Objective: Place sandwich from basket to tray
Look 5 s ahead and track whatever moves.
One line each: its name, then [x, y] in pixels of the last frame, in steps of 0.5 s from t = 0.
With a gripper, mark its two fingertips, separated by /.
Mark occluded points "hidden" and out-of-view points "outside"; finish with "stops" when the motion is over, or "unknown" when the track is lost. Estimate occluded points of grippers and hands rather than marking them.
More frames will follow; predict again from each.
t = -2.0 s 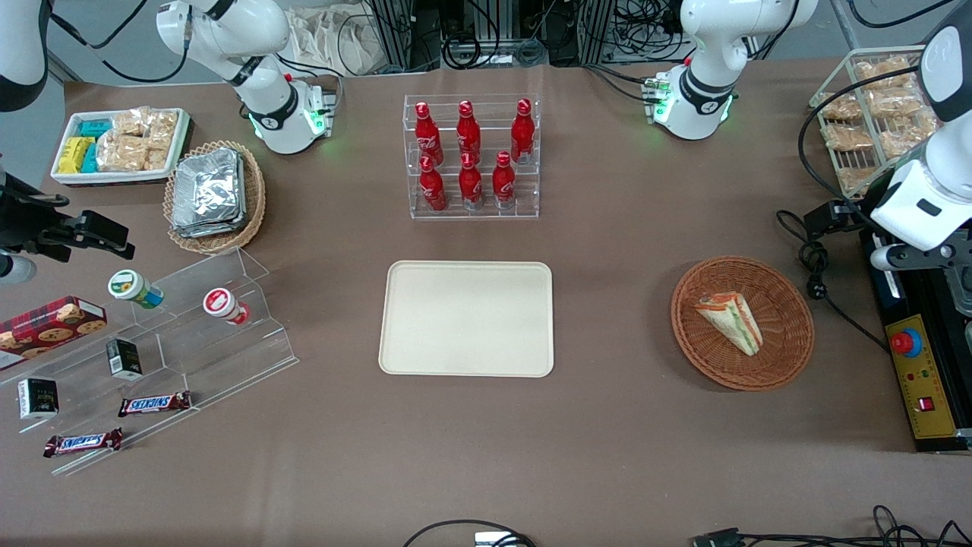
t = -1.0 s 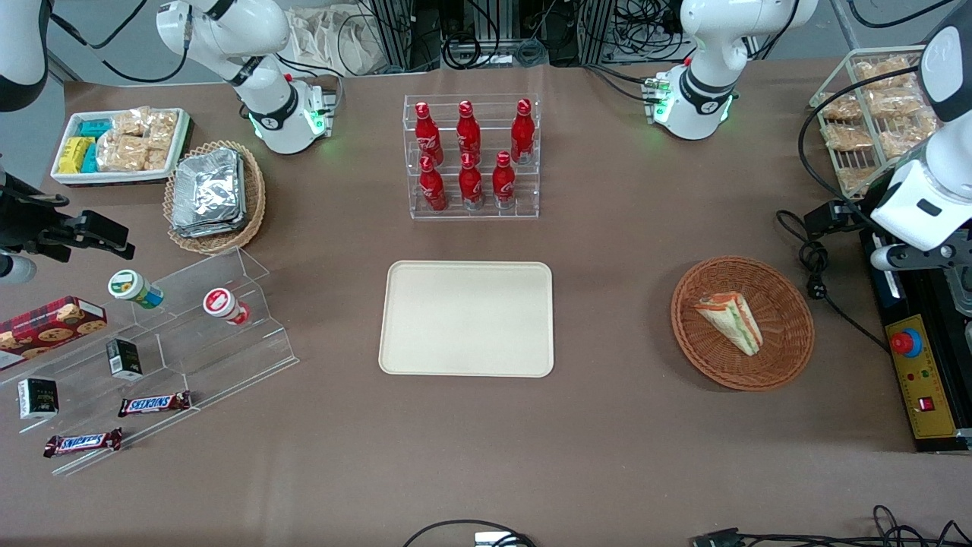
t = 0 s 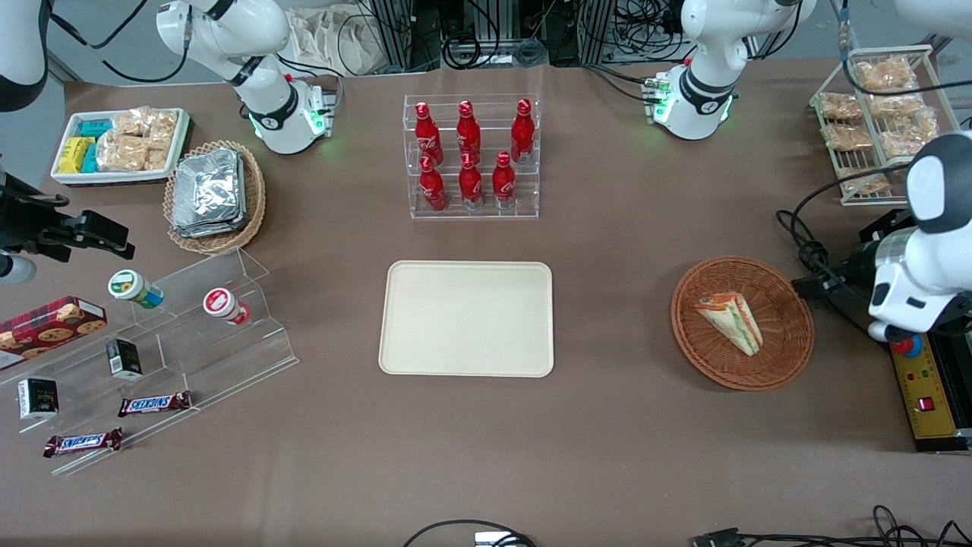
wrapped triangular sandwich: [732, 321] [732, 321] [732, 321] [732, 321] [731, 322] [729, 323] [734, 325] [729, 320] [663, 315] [598, 311] hidden
gripper: [795, 286]/[840, 265] [767, 324]/[800, 297] [743, 344]/[772, 315] [727, 346]/[753, 317] [711, 341]/[737, 312] [709, 333]/[730, 311] [725, 327]/[733, 318] [729, 318]/[740, 311] [646, 309]/[656, 308] [574, 308]/[584, 309] [535, 305]/[545, 307]

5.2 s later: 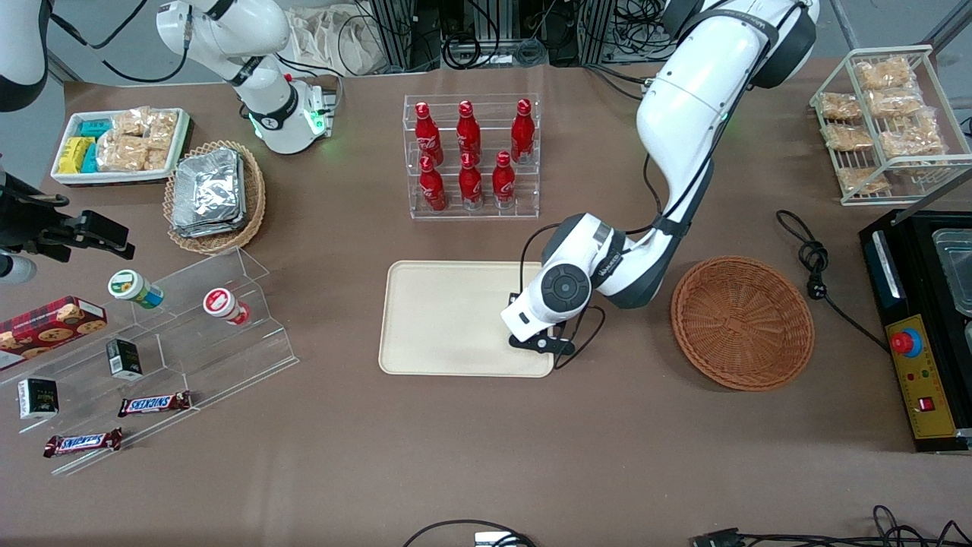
gripper: [533, 308]/[543, 309] [522, 307]/[547, 311] [515, 315]/[549, 320] [564, 334]/[609, 334] [684, 305]/[738, 305] [759, 262]/[823, 258] [808, 246]/[872, 244] [794, 237]/[857, 235] [800, 232]/[864, 229] [800, 232]/[863, 228] [812, 232]/[873, 227]

